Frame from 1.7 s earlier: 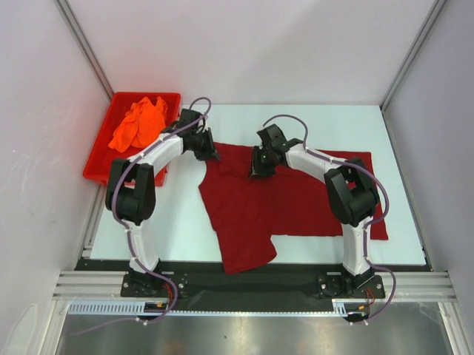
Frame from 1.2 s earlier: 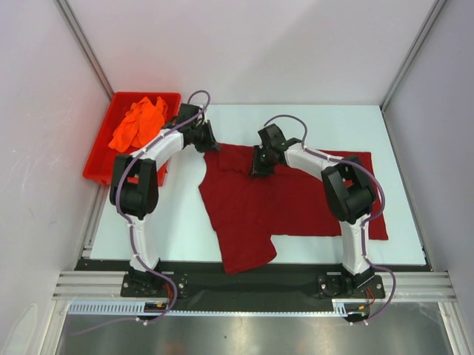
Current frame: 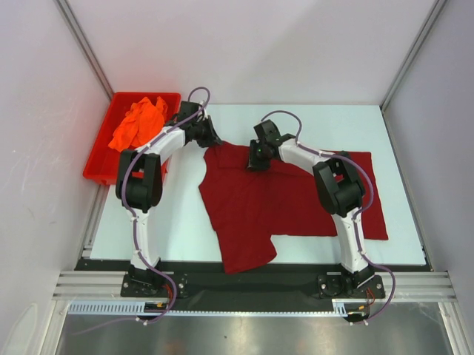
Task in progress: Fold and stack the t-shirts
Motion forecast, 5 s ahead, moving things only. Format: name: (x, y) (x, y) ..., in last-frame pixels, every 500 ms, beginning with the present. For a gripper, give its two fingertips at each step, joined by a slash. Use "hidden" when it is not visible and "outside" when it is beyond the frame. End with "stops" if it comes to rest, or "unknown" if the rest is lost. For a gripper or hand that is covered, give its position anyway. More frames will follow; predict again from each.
robot's left gripper: (222, 143)/(222, 143) (222, 143)/(222, 143) (222, 145)/(222, 145) (223, 145)/(223, 145) (220, 150)/(220, 150) (216, 167)/(216, 167) (215, 183)/(215, 183) (215, 192)/(215, 192) (208, 191)/(217, 189) (226, 149)/(228, 148) (228, 146)/(228, 146)
robot's right gripper: (247, 169)/(251, 170) (250, 170)/(253, 171) (249, 172)/(253, 173) (249, 172)/(249, 172) (253, 172)/(253, 172) (256, 176)/(256, 176) (260, 190)/(260, 190) (262, 190)/(262, 190) (263, 190)/(265, 190) (297, 156)/(301, 157) (344, 150)/(349, 152)

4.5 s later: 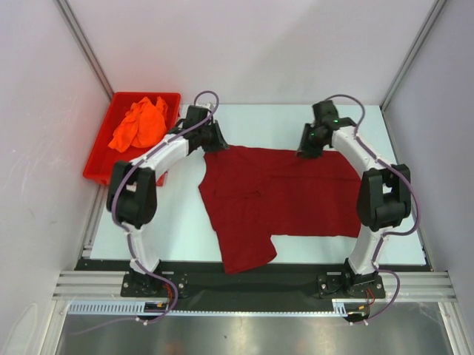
dark red t-shirt: (286, 200) (286, 200) (286, 198) (287, 196) (286, 192) (286, 189) (286, 187) stops
robot's left gripper: (226, 148)/(228, 148) (228, 146)/(228, 146) (220, 152)/(220, 152) (220, 144)/(221, 143) (209, 126)/(215, 121) (207, 120)/(220, 113) (208, 217)/(218, 215) (218, 259)/(230, 256) (224, 258)/(232, 256) (231, 256)/(231, 256) (241, 235)/(241, 235)
robot's right gripper: (297, 156)/(301, 157) (344, 150)/(349, 152) (358, 157)/(362, 158) (358, 148)/(363, 149) (346, 139)/(355, 143) (361, 139)/(377, 148) (326, 175)/(343, 183) (315, 185)/(332, 191) (315, 187)/(333, 191) (317, 189)/(335, 194) (351, 199)/(362, 209)

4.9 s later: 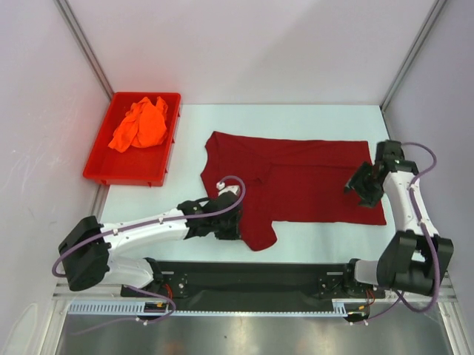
dark red t-shirt: (287, 185) (287, 185) (287, 184) (287, 184) (287, 184) (288, 183) (289, 181) (290, 178) (290, 171) (289, 167) (288, 166)
robot's left gripper: (240, 237)/(240, 237) (237, 231)/(237, 231) (238, 230)/(238, 230) (237, 229)/(237, 229) (237, 229)/(237, 229) (234, 232)/(234, 232) (231, 227)/(231, 227) (236, 190)/(236, 190) (247, 157)/(247, 157) (234, 145)/(234, 145) (236, 135)/(236, 135)
robot's right gripper: (345, 193)/(358, 203) (373, 219)/(379, 229) (386, 225)/(389, 236) (388, 220)/(391, 230) (383, 218)/(385, 226) (385, 224)/(385, 226) (386, 223)/(386, 223) (391, 212)/(391, 212) (390, 202)/(390, 202) (391, 190)/(391, 190) (384, 180)/(384, 180)

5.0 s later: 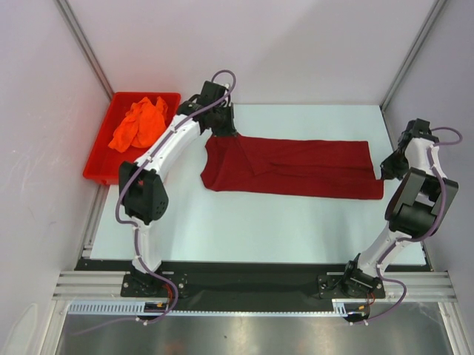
robot's left gripper: (236, 135)/(236, 135) (229, 134)/(229, 134) (232, 135)/(232, 135) (232, 128)/(232, 128) (226, 133)/(233, 131) (213, 138)/(225, 136) (203, 178)/(217, 177) (202, 183)/(211, 182) (203, 186)/(210, 186) stops
robot's right gripper: (384, 179)/(384, 179) (382, 172)/(382, 172) (379, 172)/(379, 172) (379, 168)/(379, 168) (374, 159)/(382, 166) (356, 146)/(372, 155) (265, 151)/(280, 156) (250, 159)/(260, 163) (253, 160)/(261, 163) (252, 163)/(257, 165) (271, 147)/(276, 151)

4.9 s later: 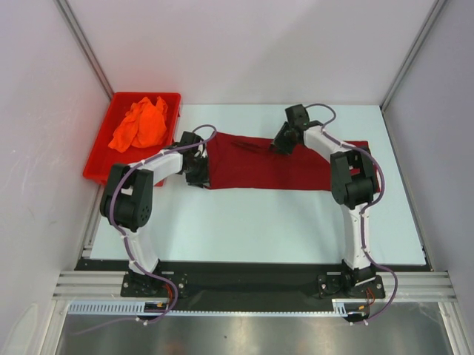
dark red t-shirt: (287, 163) (287, 163) (287, 163) (287, 163) (287, 163) (287, 163) (286, 163) (285, 164) (282, 165) (265, 182) (263, 186)
robot's left gripper: (203, 187)/(209, 186) (204, 185)/(211, 184) (224, 172)/(227, 171) (228, 167)/(231, 166) (225, 177)/(231, 176) (218, 175)/(225, 173) (212, 171)/(220, 170) (212, 168)/(220, 167) (214, 157)/(222, 157) (222, 140)/(231, 138) (217, 131)/(227, 128)
robot's right gripper: (270, 149)/(273, 152) (282, 138)/(293, 144) (302, 153)/(315, 156) (320, 160)/(337, 163) (319, 162)/(337, 163) (324, 165)/(343, 167) (322, 169)/(342, 171) (320, 178)/(338, 179) (309, 190)/(327, 194) (258, 222)/(277, 222) (262, 197)/(281, 199)

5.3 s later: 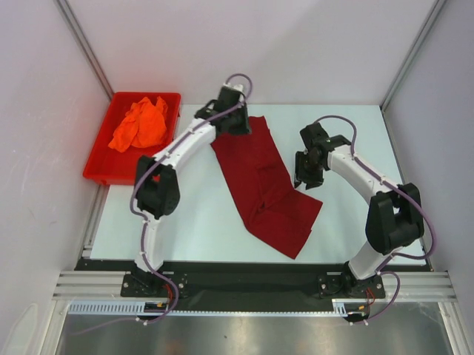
robot's left gripper: (246, 132)/(249, 132) (248, 160)/(251, 160) (248, 153)/(252, 151) (240, 140)/(246, 137) (226, 135)/(238, 131) (244, 204)/(246, 203) (250, 238)/(250, 238) (250, 260)/(250, 260) (237, 255)/(245, 252) (230, 268)/(240, 263) (236, 262)/(242, 257)
robot's right gripper: (296, 187)/(305, 188) (301, 203)/(310, 204) (293, 217)/(304, 219) (272, 245)/(283, 248) (270, 216)/(284, 218) (282, 215)/(291, 217) (299, 216)/(307, 219) (299, 217)/(308, 221) (302, 215)/(312, 221) (300, 219)/(310, 226) (300, 219)/(310, 226)

